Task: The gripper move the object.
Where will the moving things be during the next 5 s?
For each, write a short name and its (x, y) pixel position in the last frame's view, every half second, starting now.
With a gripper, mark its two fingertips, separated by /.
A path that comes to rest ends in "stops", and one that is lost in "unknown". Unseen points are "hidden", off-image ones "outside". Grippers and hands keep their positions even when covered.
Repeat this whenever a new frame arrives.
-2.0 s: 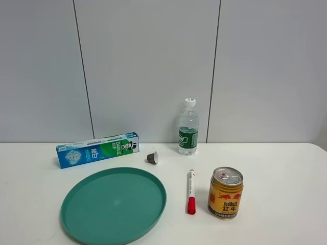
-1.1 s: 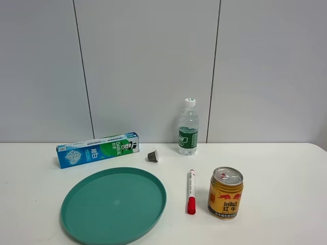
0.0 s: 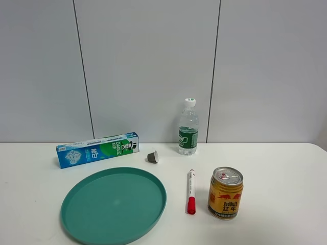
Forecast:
brown coffee capsule: (153, 157) (153, 157) (153, 157) (153, 157) (153, 157) (153, 157) (153, 157) (153, 157) (153, 157) (154, 157) (147, 148)
black robot gripper: outside (186, 38)/(229, 43) (175, 61)/(217, 63) (157, 102)/(196, 100) (138, 142)/(174, 136) (139, 150)/(173, 145) (141, 155)/(173, 151) (140, 158)/(171, 155) (138, 161)/(169, 159) (146, 160)/(163, 159) (141, 152)/(153, 151)

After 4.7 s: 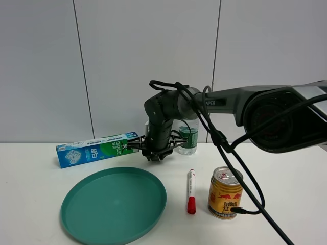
brown coffee capsule: (155, 157) (141, 142) (127, 127) (104, 143) (106, 173) (112, 193) (113, 199) (113, 201) stops
black robot gripper: (149, 160)/(161, 159) (134, 145)/(147, 144) (119, 131)/(132, 129) (94, 150)/(109, 144) (97, 182)/(109, 174) (104, 203)/(114, 194) (107, 208)/(116, 198) (103, 191)/(116, 178) (90, 121)/(116, 102) (111, 24)/(143, 16) (155, 23)/(199, 18)

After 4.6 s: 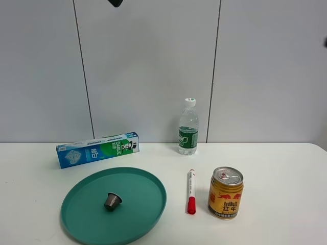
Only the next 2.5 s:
black robot gripper: (117, 6)/(149, 0) (168, 29)/(214, 25) (299, 81)/(326, 89) outside outside outside

